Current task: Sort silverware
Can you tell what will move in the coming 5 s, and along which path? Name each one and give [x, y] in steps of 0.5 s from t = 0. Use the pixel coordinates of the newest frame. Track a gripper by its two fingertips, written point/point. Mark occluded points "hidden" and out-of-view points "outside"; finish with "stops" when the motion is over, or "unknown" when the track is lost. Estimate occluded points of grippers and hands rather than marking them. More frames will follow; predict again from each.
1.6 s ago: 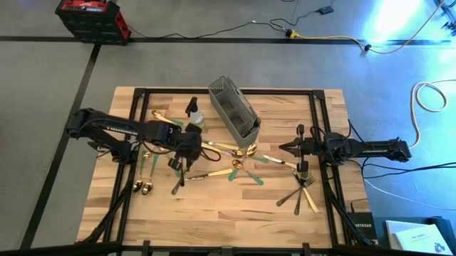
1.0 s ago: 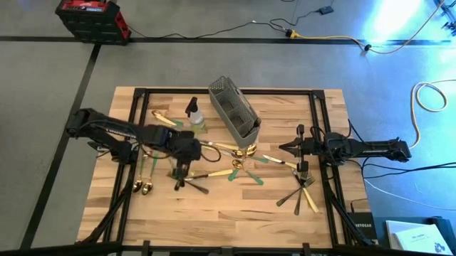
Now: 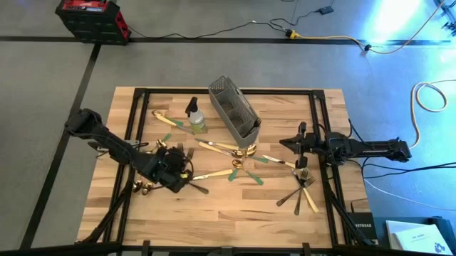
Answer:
dark metal fork: [185, 169] [185, 169] [185, 169] [186, 170] [189, 171] [195, 169] [202, 162] [219, 151] [241, 132] [244, 128] [247, 123]
robot's left gripper: [187, 160]/[187, 160] [184, 165]/[188, 168] [187, 163]/[190, 166] [189, 167]/[189, 167] [194, 170]/[194, 170] [202, 167]/[202, 167] [210, 158]/[210, 159] [228, 148]/[228, 148] [249, 131]/[250, 132] [256, 124]/[257, 124] [254, 118]/[254, 118]

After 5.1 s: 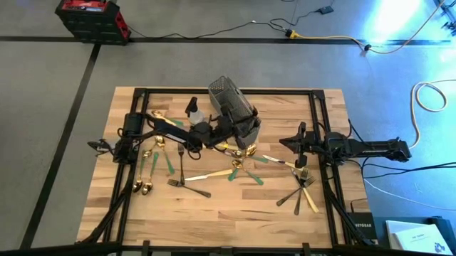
dark metal fork: [248, 122] [250, 125] [251, 127] [251, 130] stops
robot's left gripper: [253, 117]/[253, 117] [256, 122]/[256, 122] [256, 125]/[256, 125] [255, 127]/[256, 128] [255, 125]/[256, 129] [253, 119]/[255, 123] [252, 116]/[255, 120] [250, 134]/[251, 140] [195, 149]/[198, 153] [179, 158]/[182, 160] [181, 157]/[184, 159]

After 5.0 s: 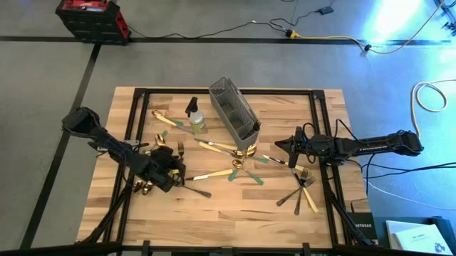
dark metal fork: [182, 164] [182, 164] [182, 164] [182, 164] [182, 164] [182, 164] [182, 164] [185, 163] [187, 159] [188, 151] [192, 146]
dark metal fork: [190, 188] [190, 188] [190, 188] [190, 188] [190, 188] [190, 188] [190, 188] [191, 187] [191, 185] [186, 181] [180, 182]
robot's left gripper: [181, 157]/[184, 159] [184, 162]/[187, 163] [178, 160]/[181, 161] [178, 164]/[181, 165] [177, 159]/[184, 161] [180, 158]/[185, 159] [183, 159]/[183, 160] [188, 160]/[188, 160] [191, 155]/[191, 156] [192, 147]/[192, 147] [197, 141]/[197, 141]

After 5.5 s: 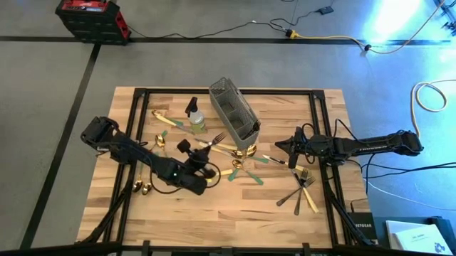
dark metal fork: [206, 149] [220, 142] [234, 136] [244, 127] [249, 125] [250, 126] [251, 126] [251, 128] [249, 130] stops
robot's left gripper: [211, 145]/[211, 145] [235, 139]/[236, 140] [244, 132]/[244, 133] [246, 121]/[246, 121] [252, 123]/[252, 123] [253, 120]/[254, 120] [255, 124]/[255, 124] [255, 127]/[256, 127] [256, 128]/[256, 128] stops
robot's right gripper: [275, 144]/[275, 144] [275, 144]/[275, 144] [275, 144]/[275, 144] [275, 144]/[275, 144] [276, 143]/[276, 143] [275, 141]/[275, 141] [280, 126]/[280, 126] [280, 115]/[280, 115] [264, 110]/[264, 110] stops

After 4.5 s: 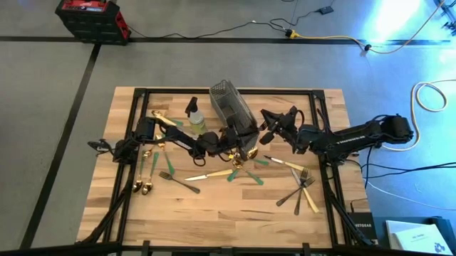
robot's left gripper: [257, 131]/[257, 131] [257, 131]/[257, 131] [256, 128]/[257, 131] [253, 127]/[256, 132] [234, 136]/[238, 141] [193, 151]/[194, 156] [186, 173]/[187, 179] [177, 176]/[177, 181] [178, 179]/[178, 184] stops
robot's right gripper: [262, 110]/[262, 110] [261, 111]/[261, 111] [259, 113]/[259, 113] [257, 117]/[257, 117] [252, 126]/[252, 126] [252, 141]/[252, 141] [256, 158]/[256, 158] [260, 172]/[260, 172] [257, 176]/[257, 176] stops

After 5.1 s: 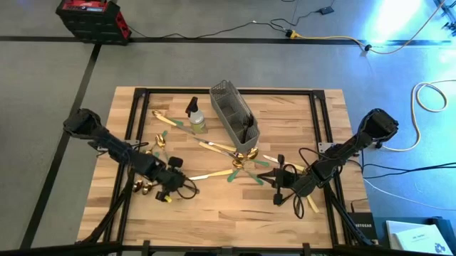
dark metal fork: [179, 182] [180, 183] [190, 191] [195, 194] [201, 195] [202, 195] [202, 194] [207, 195] [215, 198] [224, 200] [253, 185]
robot's left gripper: [181, 180]/[179, 184] [181, 183]/[181, 183] [191, 193]/[191, 193] [197, 195]/[197, 195] [202, 197]/[202, 197] [204, 195]/[204, 196] [204, 195]/[204, 195] [206, 194]/[206, 194] [210, 192]/[209, 197] [212, 176]/[209, 185] [199, 196]/[197, 207]
robot's right gripper: [257, 176]/[257, 176] [250, 193]/[250, 193] [239, 208]/[239, 208] [234, 201]/[234, 195] [224, 198]/[223, 187] [222, 191]/[221, 187] [221, 191]/[221, 190] [223, 190]/[223, 190] [225, 191]/[225, 191] [240, 199]/[240, 199] [251, 181]/[251, 181]

